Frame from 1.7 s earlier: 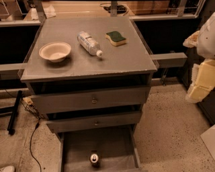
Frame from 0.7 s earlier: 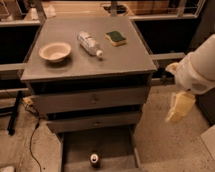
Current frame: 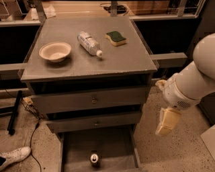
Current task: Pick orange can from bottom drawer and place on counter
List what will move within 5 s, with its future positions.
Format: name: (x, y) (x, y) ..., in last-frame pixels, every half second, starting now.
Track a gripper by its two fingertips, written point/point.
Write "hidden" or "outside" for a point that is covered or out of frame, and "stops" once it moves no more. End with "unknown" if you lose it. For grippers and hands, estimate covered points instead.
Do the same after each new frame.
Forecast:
robot gripper: (156, 84)/(158, 134) (149, 99)/(149, 146) (145, 108)/(145, 153) (142, 115)/(142, 159) (137, 123)/(136, 165) (136, 129)/(137, 170) (130, 132)/(131, 171) (124, 135)/(124, 171) (124, 137)/(123, 171) (123, 139)/(123, 171) (122, 140)/(120, 171)

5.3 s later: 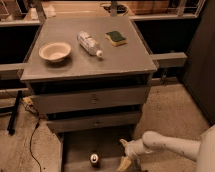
robot gripper: (120, 140)/(118, 171) (114, 137)/(110, 166) (113, 139)/(109, 167) (111, 141)/(108, 168) (106, 140)/(104, 167) (102, 140)/(100, 166) (101, 141)/(99, 168) (100, 144)/(99, 170) (98, 145)/(97, 171) (97, 145)/(96, 170) (95, 146)/(95, 168)

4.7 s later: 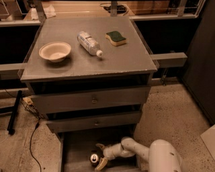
orange can: (95, 160) (94, 159) (94, 158) (93, 158) (93, 158) (93, 155) (93, 153) (94, 151) (96, 149) (97, 147) (98, 143)
robot gripper: (96, 145)/(95, 170) (95, 147)/(94, 167) (94, 150)/(93, 165) (93, 151)/(93, 163) (92, 152)/(92, 163) (93, 149)/(93, 161) (94, 147)/(93, 159) (94, 144)/(94, 157) (96, 142)/(96, 155) (97, 140)/(98, 153) (99, 136)/(99, 150)

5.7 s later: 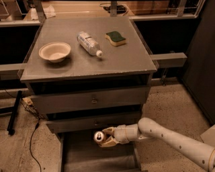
orange can: (100, 139) (103, 133) (104, 131) (109, 125) (115, 118) (116, 114) (117, 111) (118, 107) (120, 104) (120, 103) (122, 99)
robot gripper: (101, 132)/(100, 145) (104, 126)/(103, 140) (104, 124)/(104, 139) (110, 118)/(109, 132) (116, 110)/(114, 125) (117, 107)/(116, 122) (118, 103)/(117, 119) (120, 99)/(118, 115) (121, 96)/(119, 112) (121, 95)/(119, 112) (123, 90)/(121, 107)

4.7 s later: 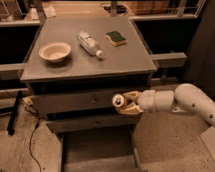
orange can: (120, 103) (122, 97) (124, 91) (125, 87) (131, 74) (132, 70) (140, 51) (139, 49) (135, 44) (131, 42) (127, 45)
robot gripper: (121, 95)/(119, 112) (124, 88)/(121, 105) (126, 82)/(124, 99) (127, 77)/(125, 95) (133, 65)/(129, 83) (134, 61)/(131, 80) (143, 42)/(138, 61) (143, 39)/(138, 58) (138, 36)/(133, 53) (134, 34)/(129, 50) (131, 37)/(127, 52)

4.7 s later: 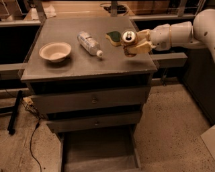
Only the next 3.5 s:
orange can: (130, 43) (126, 47) (125, 48) (126, 48) (126, 49) (126, 51) stops
robot gripper: (133, 34)/(128, 51) (129, 38)/(126, 53) (128, 40)/(125, 54) (130, 40)/(126, 53) (130, 42)/(127, 55) (129, 44)/(126, 56) stops

